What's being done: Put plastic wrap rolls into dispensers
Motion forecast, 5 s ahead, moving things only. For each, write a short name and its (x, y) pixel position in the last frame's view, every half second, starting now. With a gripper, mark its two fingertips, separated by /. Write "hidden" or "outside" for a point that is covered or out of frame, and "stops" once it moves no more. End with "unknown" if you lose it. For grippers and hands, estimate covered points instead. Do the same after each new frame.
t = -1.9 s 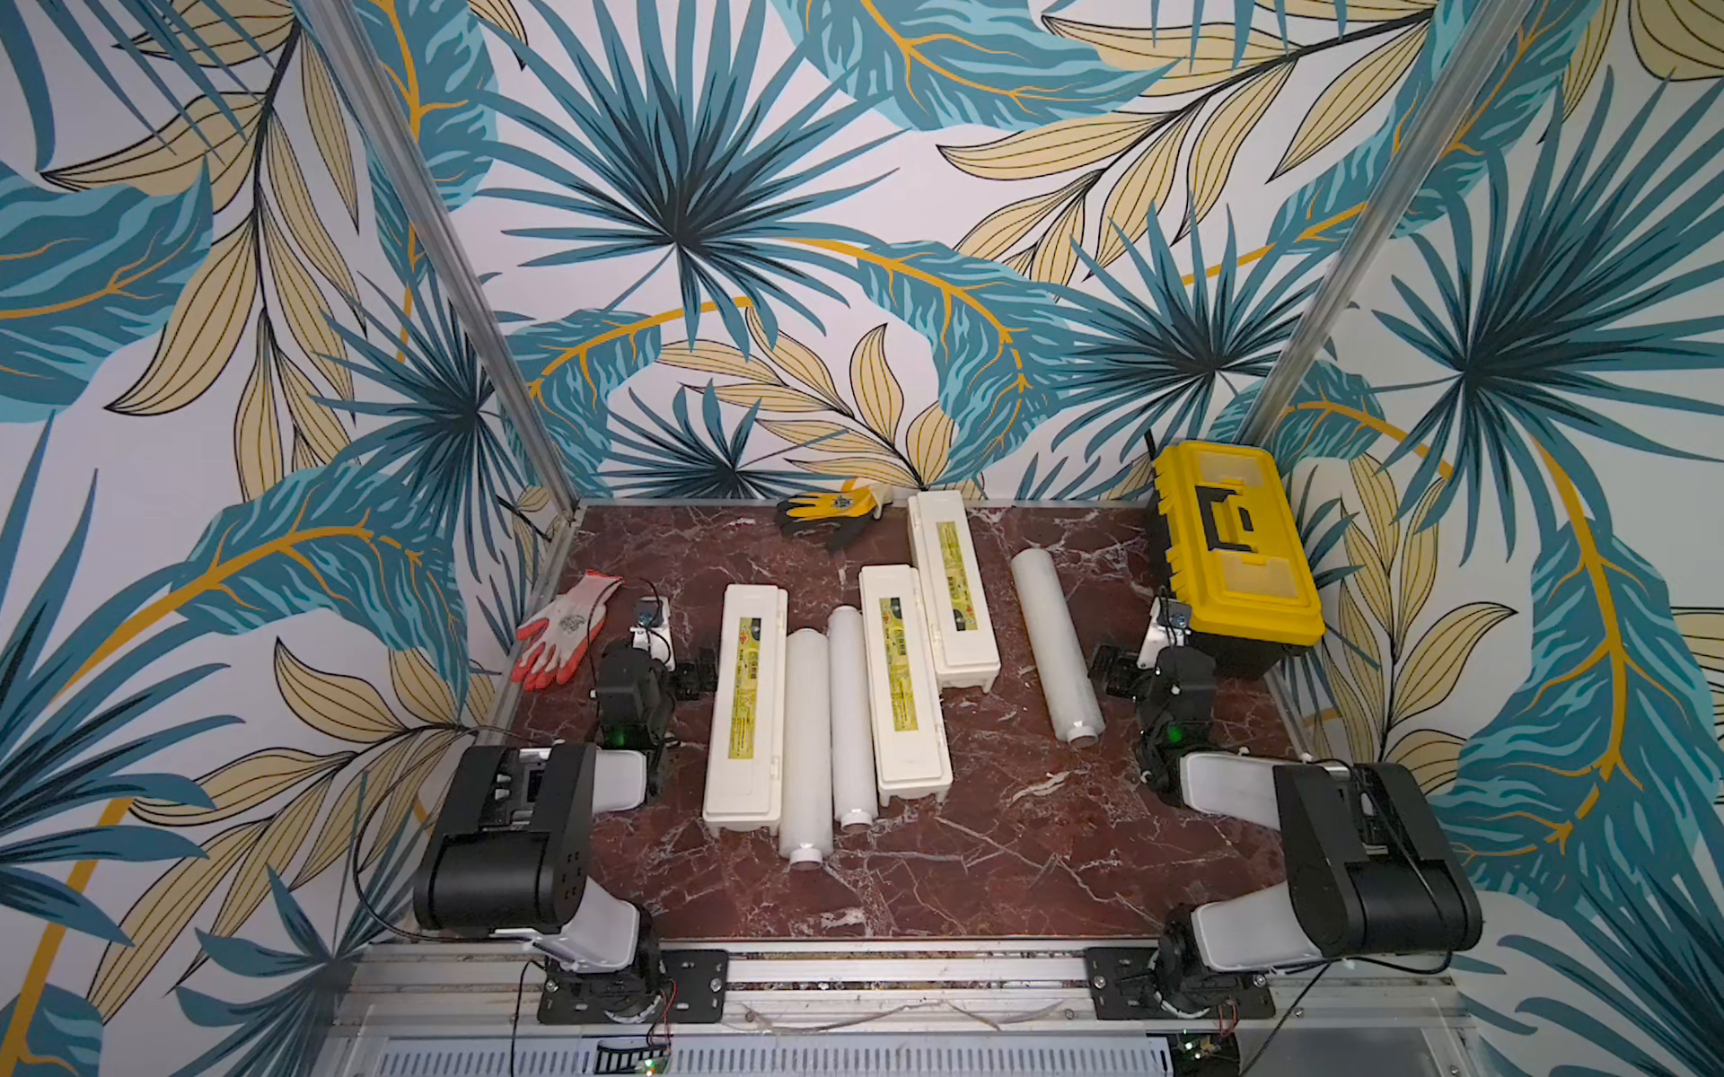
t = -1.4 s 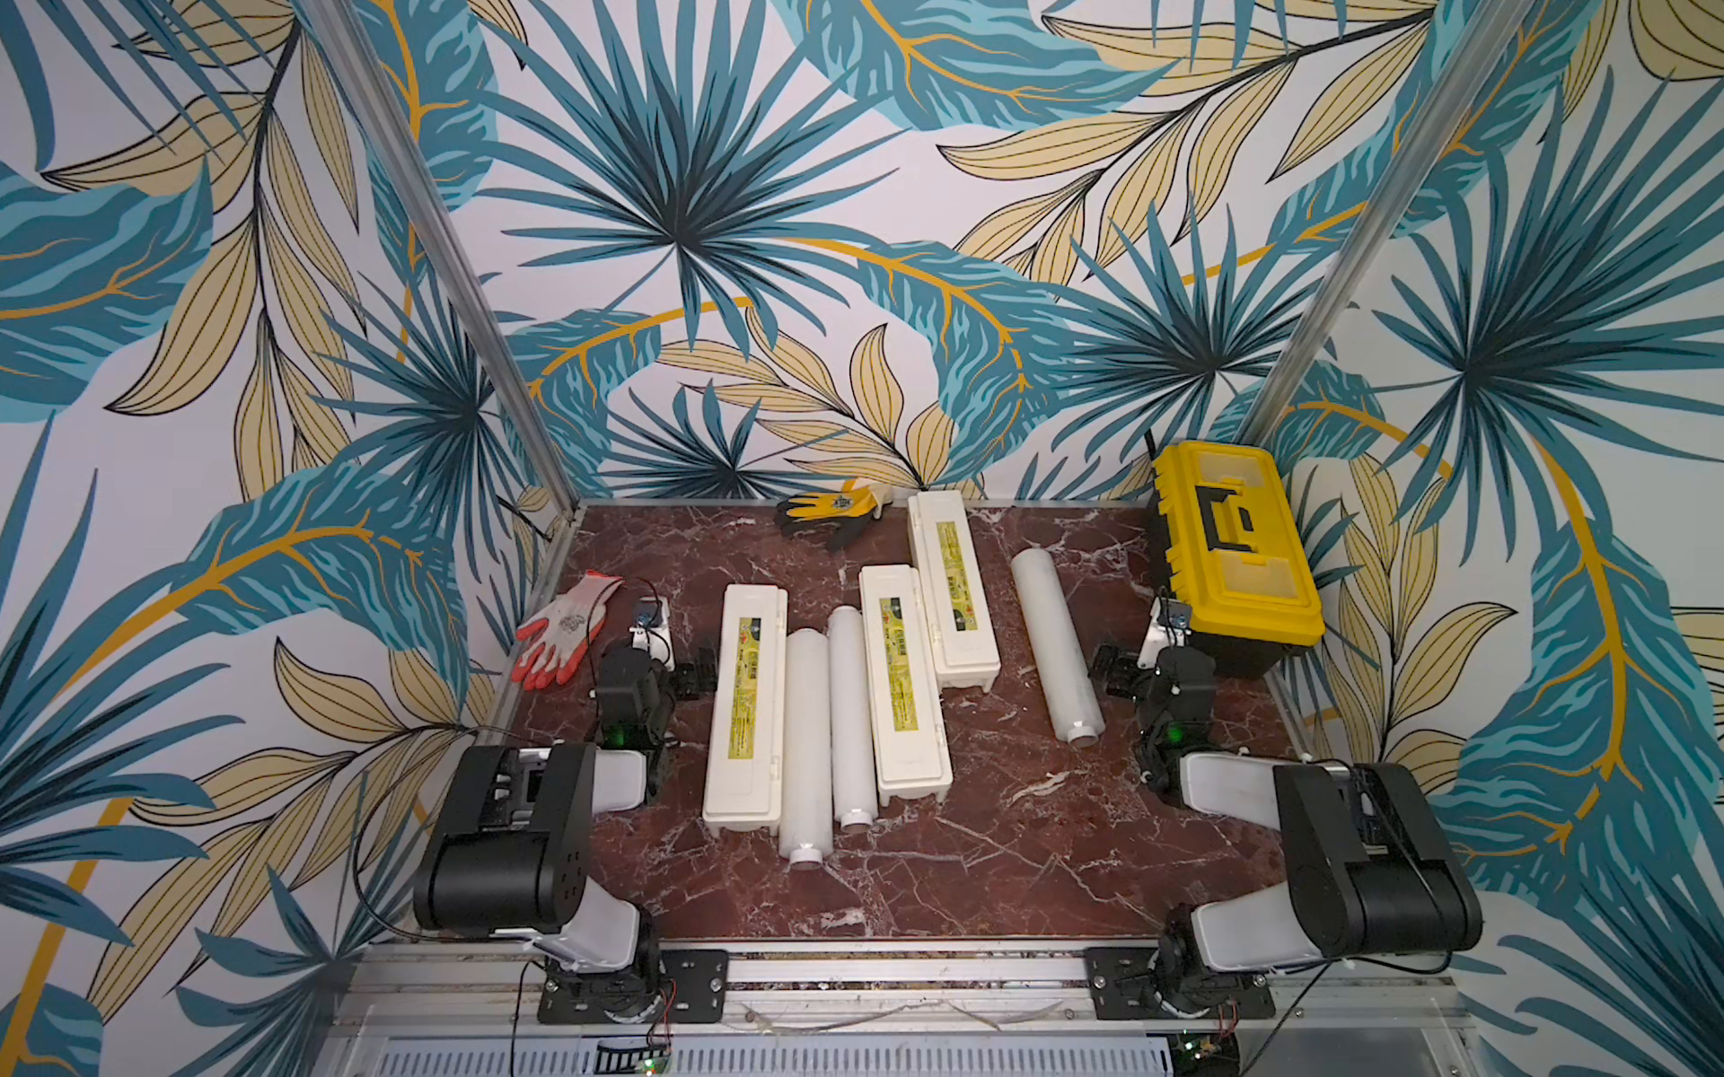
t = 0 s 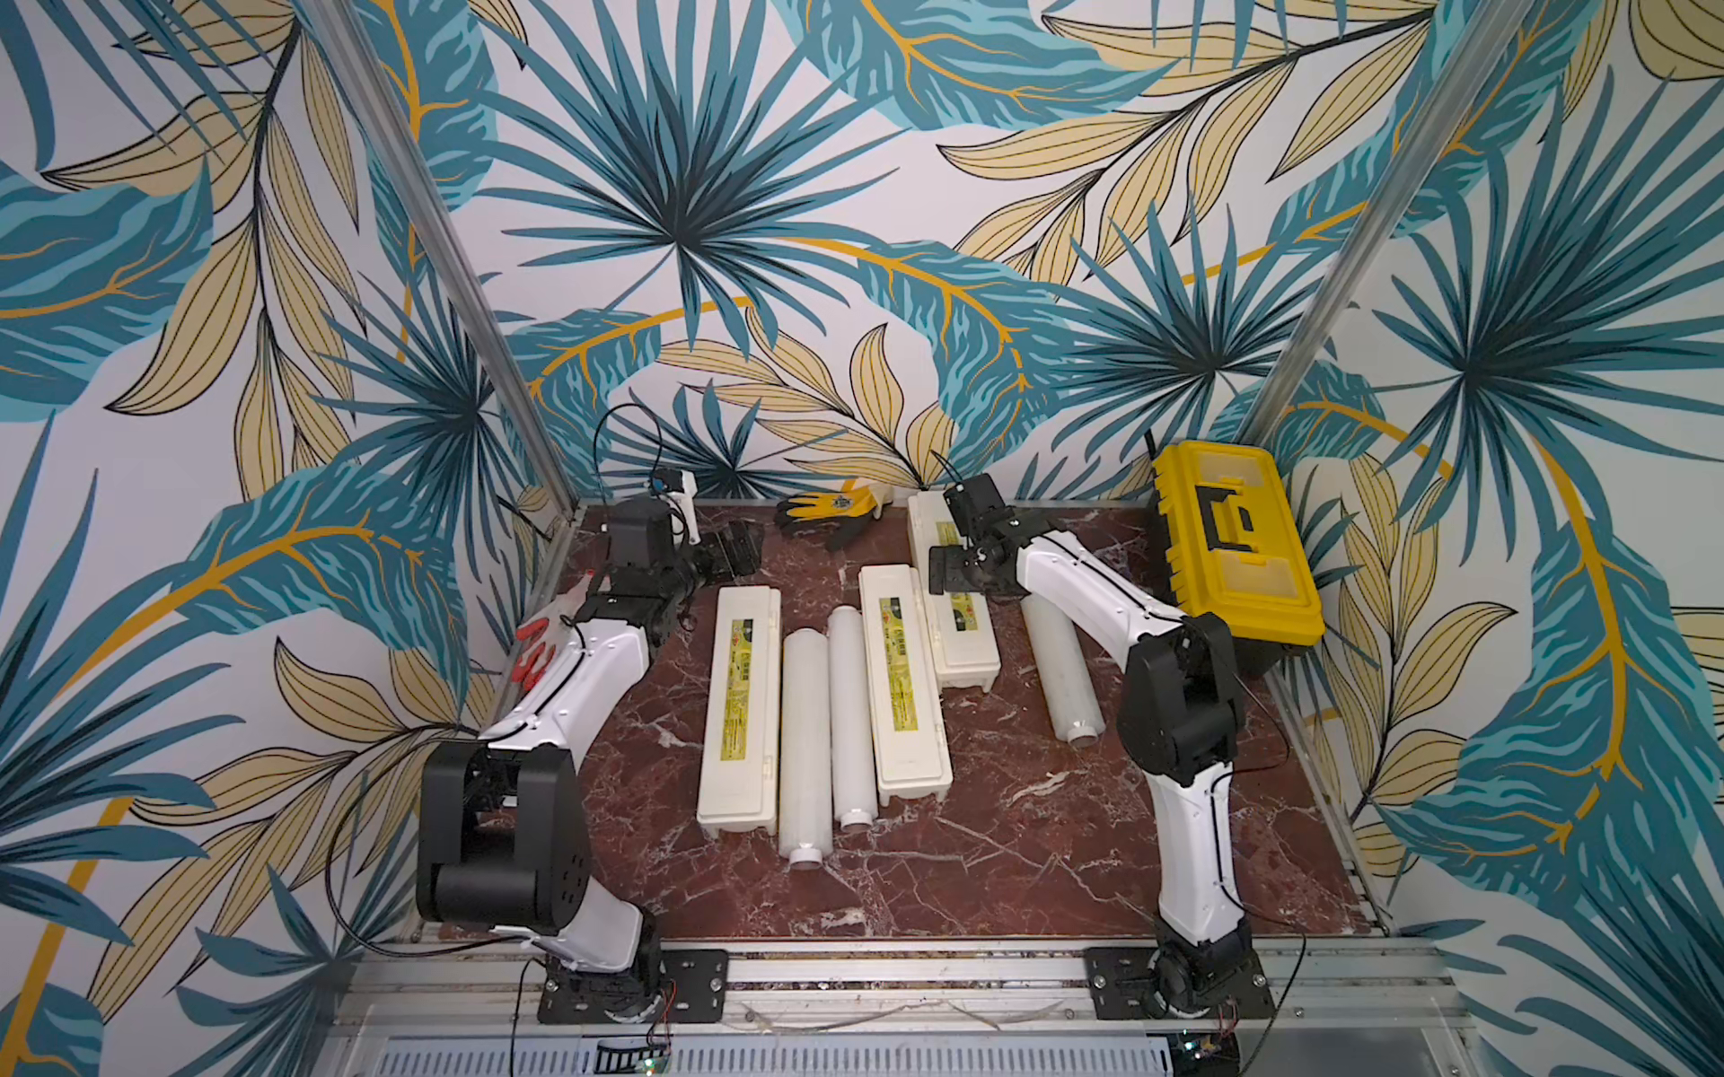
cream dispenser lid with yellow label: (951, 582) (951, 582) (957, 584) (962, 584) (966, 584) (968, 583) (970, 582) (968, 582) (983, 550) (999, 499) (976, 502)
cream dispenser base tray: (951, 595) (951, 595) (955, 597) (959, 598) (963, 598) (966, 596) (967, 595) (964, 595) (974, 562) (982, 506) (955, 509)
robot's left gripper: (705, 540)/(762, 528) (717, 535)/(775, 524) (724, 527)/(782, 519) (730, 527)/(787, 521) (731, 528)/(787, 523) (732, 522)/(789, 516) (736, 531)/(793, 523) (745, 535)/(800, 527) (776, 472)/(825, 464) (845, 454)/(876, 445) (879, 430)/(897, 431)
robot's right gripper: (941, 578)/(1003, 579) (924, 587)/(984, 586) (928, 617)/(986, 612) (940, 625)/(1000, 615) (931, 599)/(988, 590) (932, 576)/(989, 567) (933, 570)/(983, 561) (932, 570)/(981, 561) (945, 537)/(993, 533) (972, 475)/(1007, 484) (954, 477)/(973, 491)

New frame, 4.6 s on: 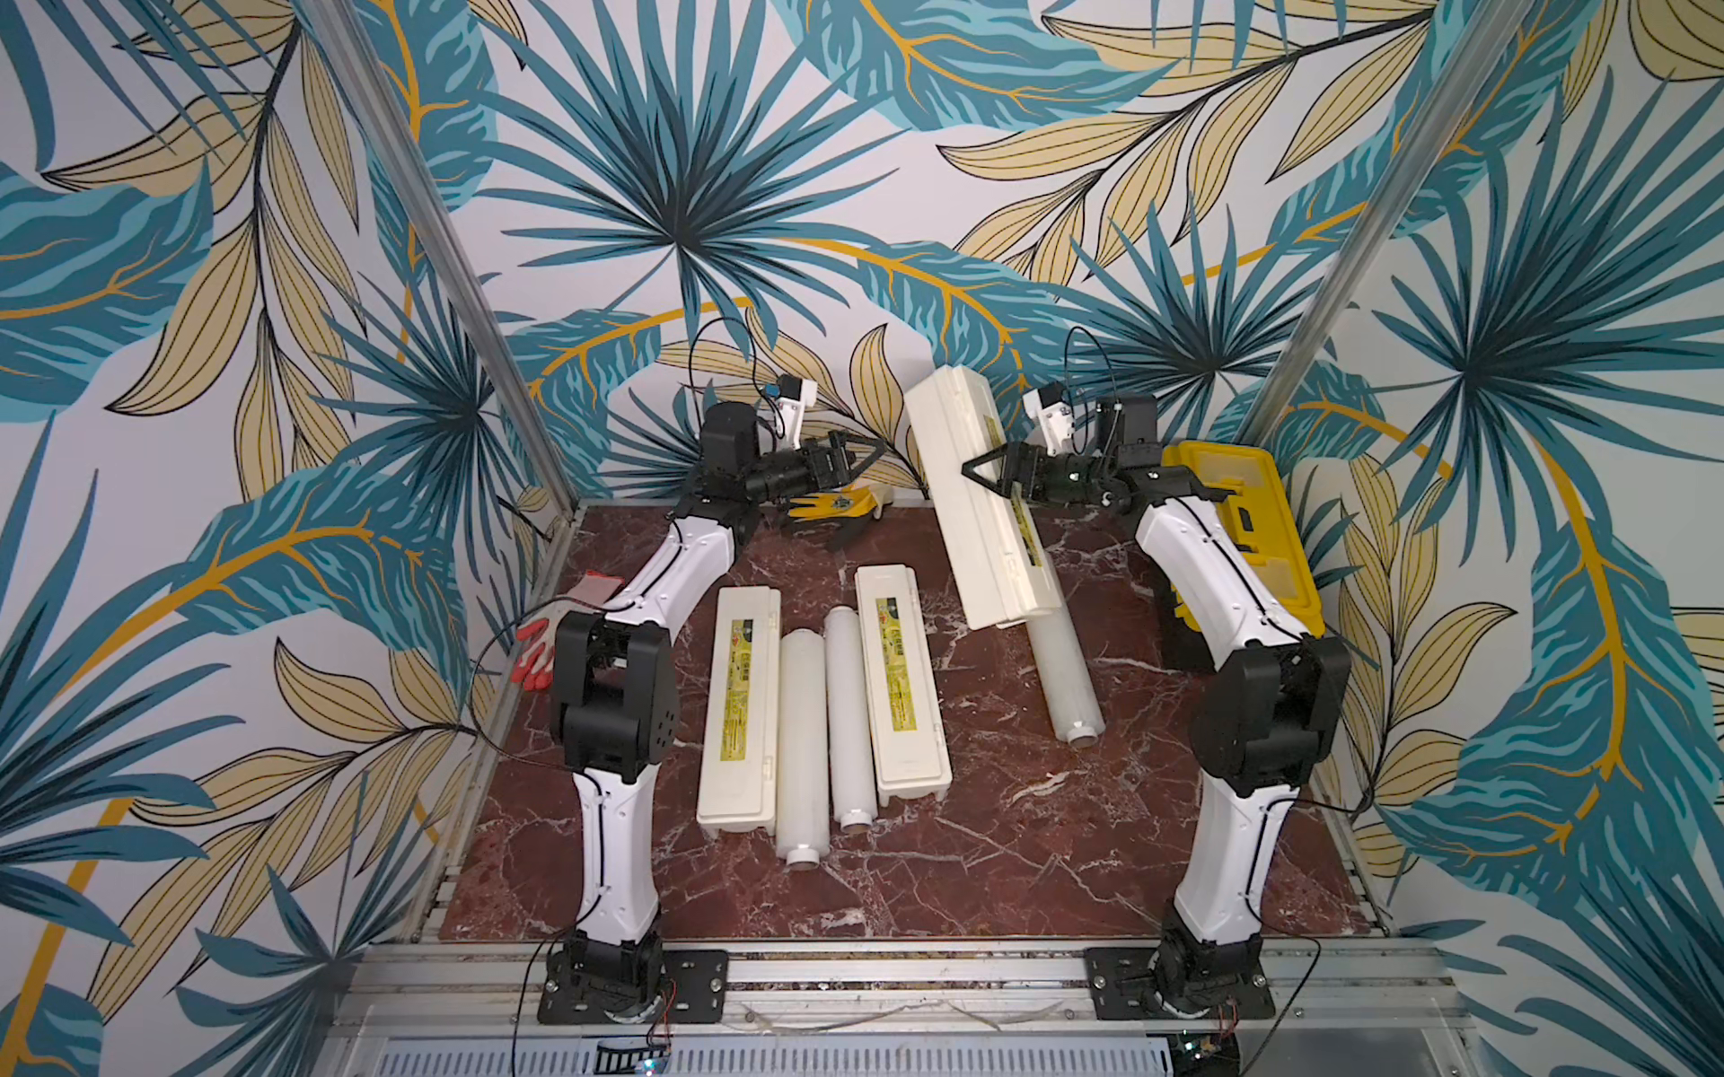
cream dispenser lid with yellow label: (991, 495) (973, 503) (962, 495) (960, 500) (957, 510) (953, 525) (952, 538) (951, 552) stops
cream dispenser base tray: (973, 501) (951, 512) (940, 503) (933, 509) (927, 518) (924, 533) (924, 547) (924, 560) stops
robot's left gripper: (856, 452)/(885, 444) (882, 435)/(900, 436) (898, 453)/(914, 452) (904, 454)/(917, 453) (906, 470)/(929, 465) (906, 496)/(940, 484) (891, 518)/(931, 503) (887, 529)/(928, 512) stops
robot's right gripper: (965, 468)/(996, 477) (953, 479)/(971, 493) (945, 472)/(960, 483) (940, 475)/(954, 486) (929, 495)/(946, 507) (927, 512)/(949, 525) (919, 526)/(944, 542) stops

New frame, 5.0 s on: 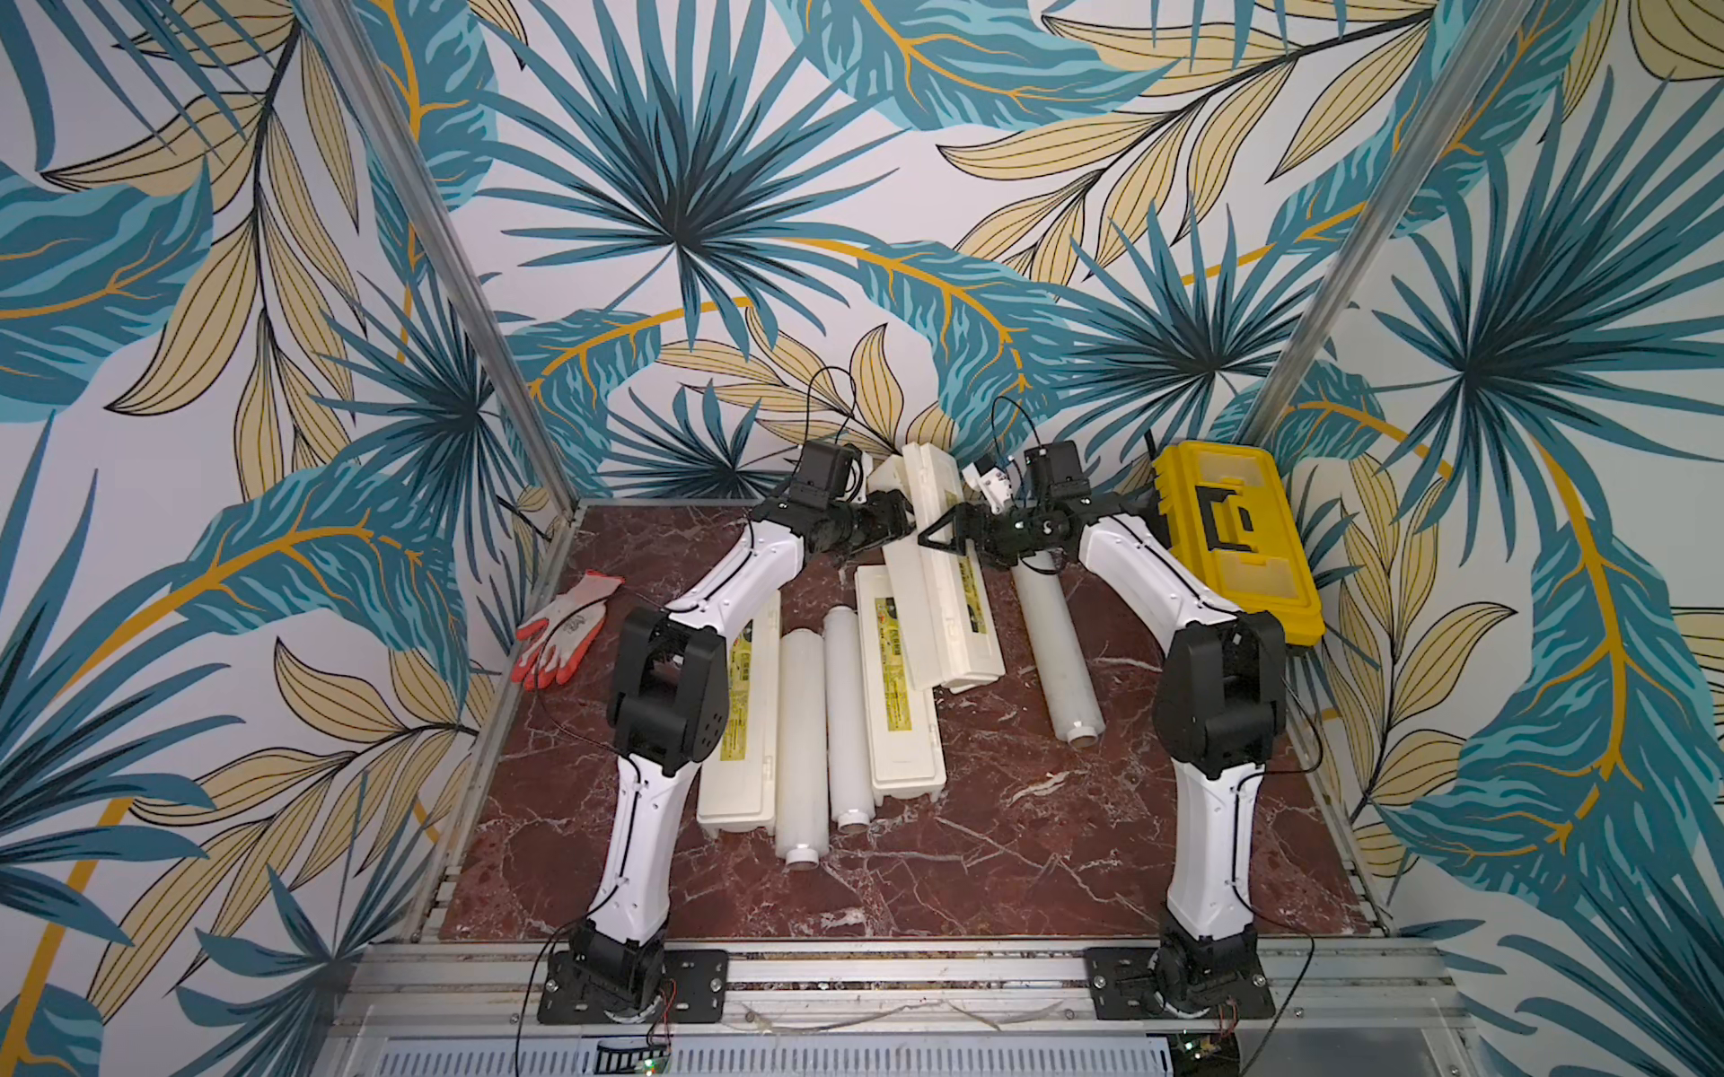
cream dispenser lid with yellow label: (951, 557) (954, 560) (956, 560) (955, 553) (955, 556) (963, 568) (975, 574) (986, 577) (991, 578) (997, 579) (1040, 568)
cream dispenser base tray: (924, 568) (924, 571) (927, 571) (925, 564) (925, 565) (932, 576) (941, 582) (950, 587) (955, 594) (960, 600) (968, 606)
robot's left gripper: (890, 536)/(926, 521) (895, 538)/(925, 524) (897, 537)/(936, 521) (900, 527)/(938, 506) (907, 526)/(941, 510) (907, 534)/(938, 522) (920, 534)/(951, 522) (936, 539)/(964, 527) (947, 548)/(974, 535) (937, 561)/(964, 547) (945, 565)/(973, 550)
robot's right gripper: (917, 539)/(946, 552) (917, 543)/(949, 556) (923, 542)/(954, 556) (921, 537)/(944, 548) (925, 538)/(953, 551) (926, 547)/(964, 560) (937, 552)/(978, 561) (954, 561)/(991, 568) (969, 567)/(1005, 571) (970, 558)/(1002, 556) (1014, 537)/(1053, 543)

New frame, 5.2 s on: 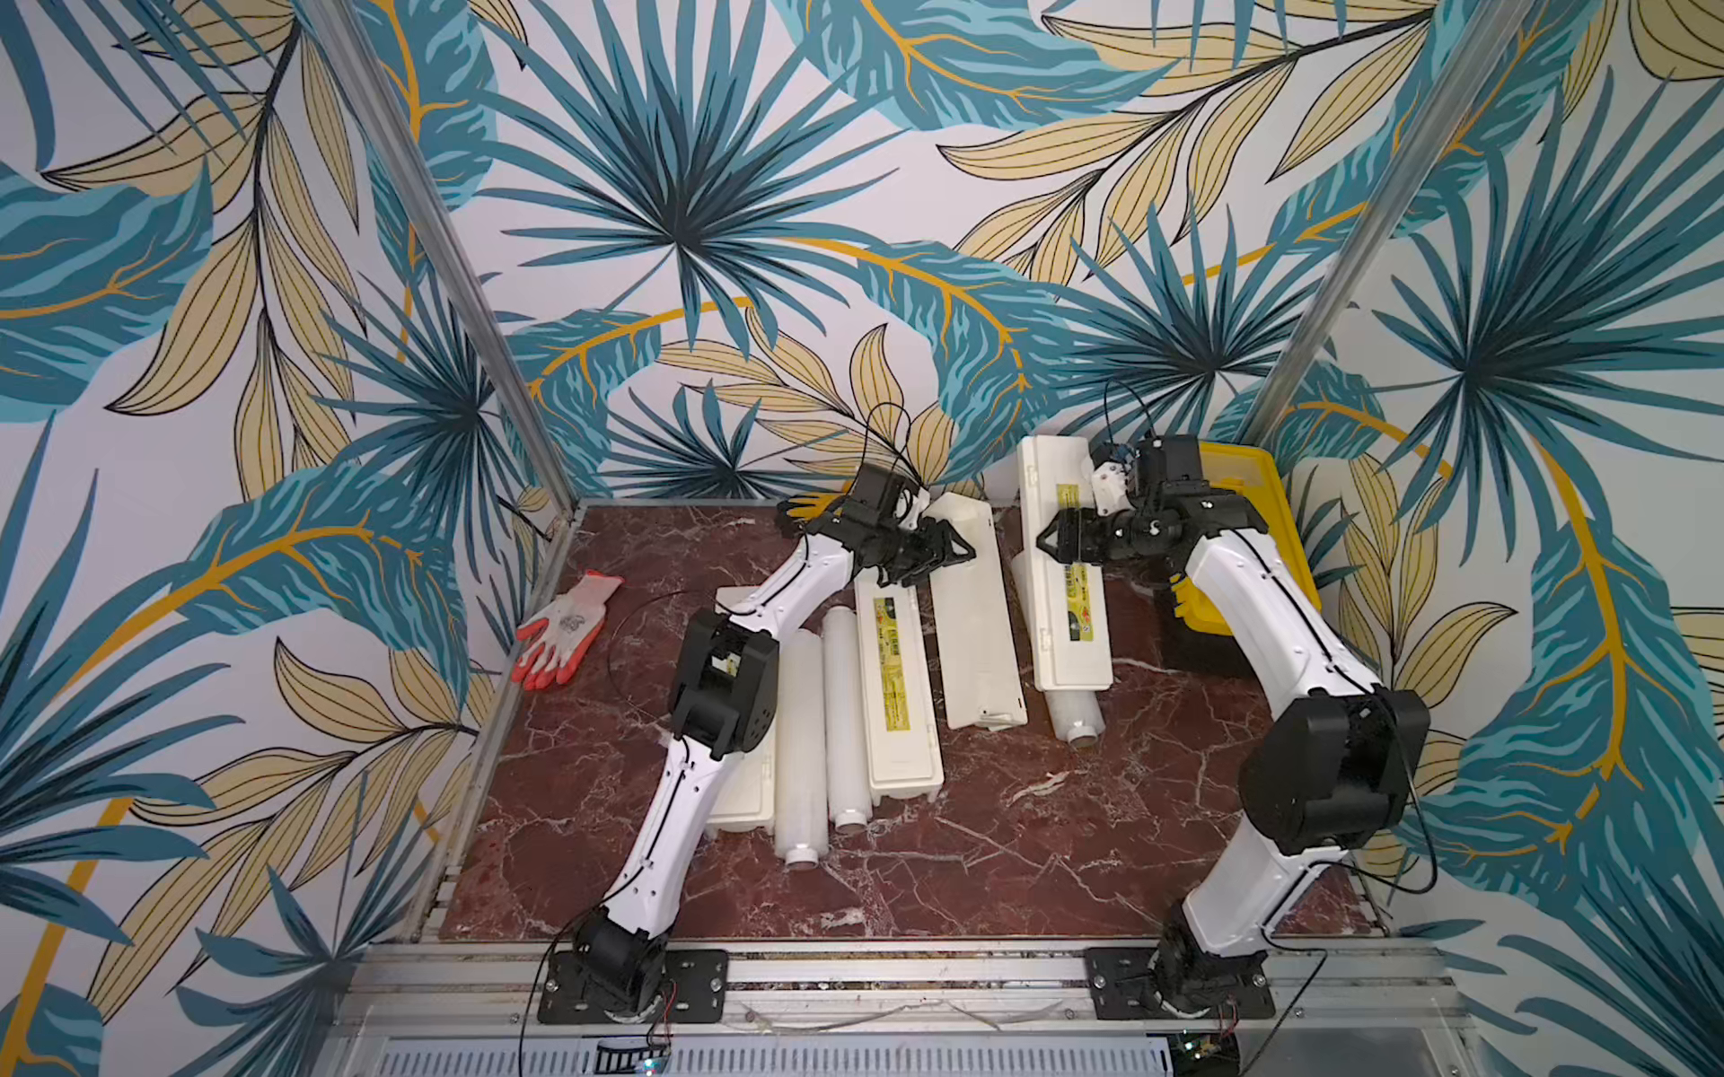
cream dispenser lid with yellow label: (1067, 560) (1102, 598) (1110, 625) (1108, 641) stops
cream dispenser base tray: (973, 609) (981, 619) (983, 625) (983, 627) (983, 627) (983, 630) (985, 638) stops
robot's left gripper: (948, 569)/(976, 553) (956, 581)/(984, 566) (957, 586)/(985, 571) (957, 587)/(985, 571) (957, 587)/(985, 571) (956, 587)/(987, 570) (935, 578)/(984, 561) (919, 551)/(972, 542) (855, 500)/(908, 492) (816, 529)/(868, 516) (800, 524)/(852, 511)
robot's right gripper: (1040, 542)/(1082, 545) (1085, 588)/(1132, 583) (1091, 610)/(1136, 608) (1077, 616)/(1137, 615) (1026, 592)/(1055, 596) (996, 620)/(1001, 621) (1004, 624)/(1008, 624) (983, 630)/(1022, 634) (1026, 585)/(1074, 586) (1034, 619)/(1081, 619) (1027, 633)/(1070, 631)

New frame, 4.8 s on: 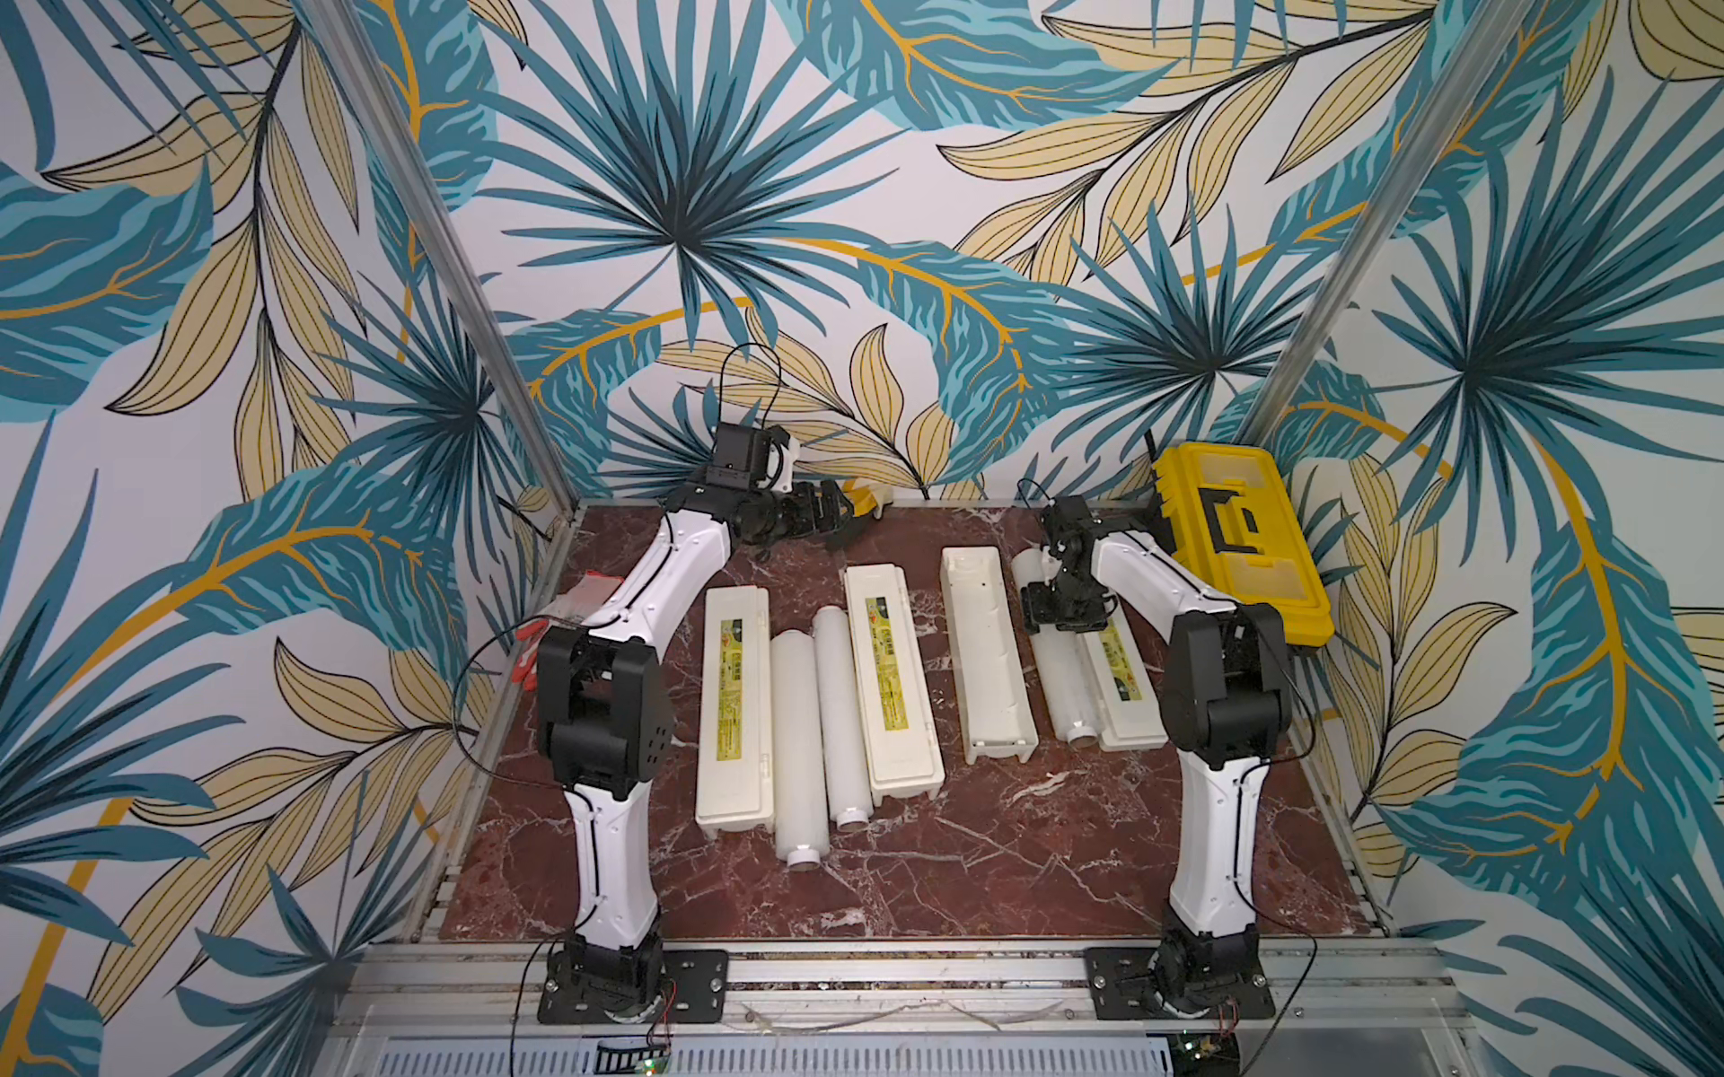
white plastic wrap roll: (1056, 641) (1053, 641) (1051, 646) (1049, 648) (1048, 649) (1046, 649) (1053, 649) (1018, 582) (994, 600) (992, 635) (991, 651)
robot's right gripper: (1028, 632)/(1072, 631) (1027, 633)/(1069, 632) (1023, 634)/(1065, 635) (1022, 637)/(1064, 638) (1017, 639)/(1064, 640) (1012, 639)/(1059, 640) (1021, 639)/(1063, 639) (986, 567)/(1030, 568) (961, 584)/(1002, 586) (956, 613)/(997, 616) (958, 634)/(999, 637)

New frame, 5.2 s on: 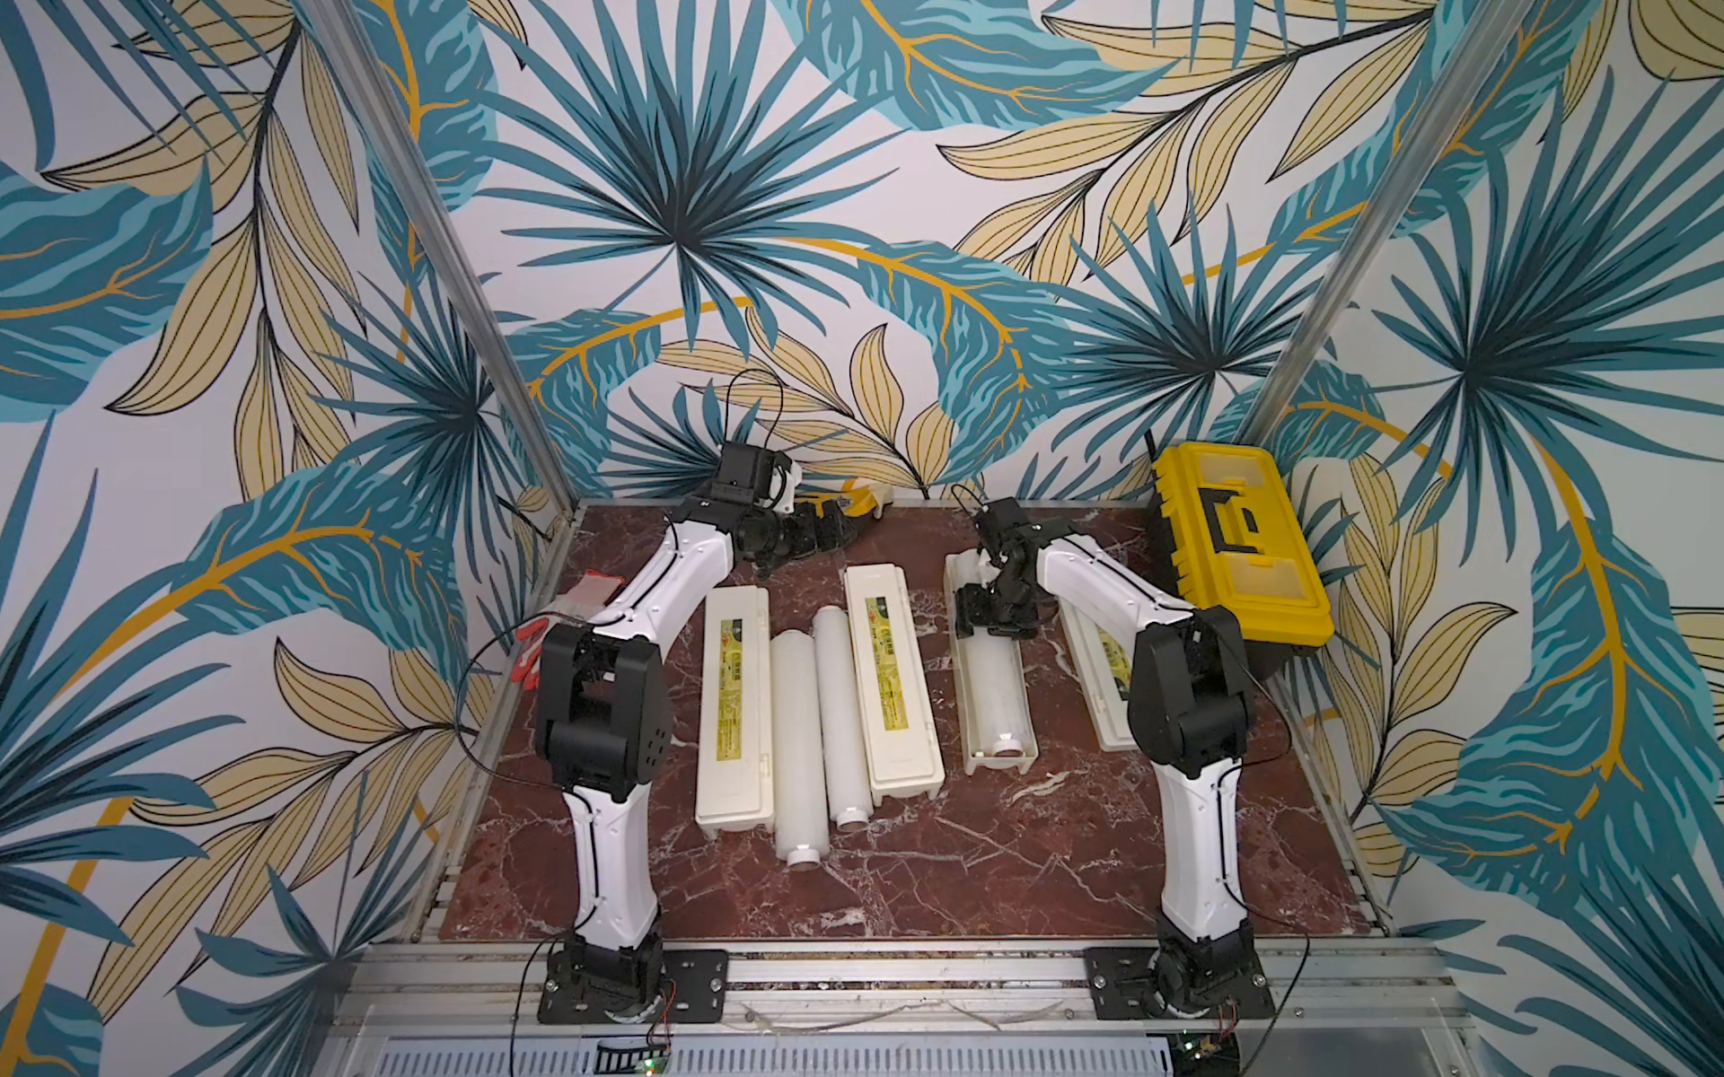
cream dispenser lid with yellow label: (1104, 646) (1104, 646) (1104, 646) (1104, 646) (1104, 646) (1099, 648) (1088, 653) (1082, 658) (1077, 648) (1052, 602) (1002, 609)
robot's right gripper: (958, 634)/(999, 637) (956, 635)/(1001, 638) (956, 629)/(1003, 632) (1009, 577)/(1074, 578) (1064, 613)/(1128, 613) (1067, 627)/(1129, 630) (1049, 650)/(1110, 654) (1041, 635)/(1101, 641) (1049, 635)/(1104, 640) (1001, 578)/(1058, 581) (964, 594)/(1019, 597)

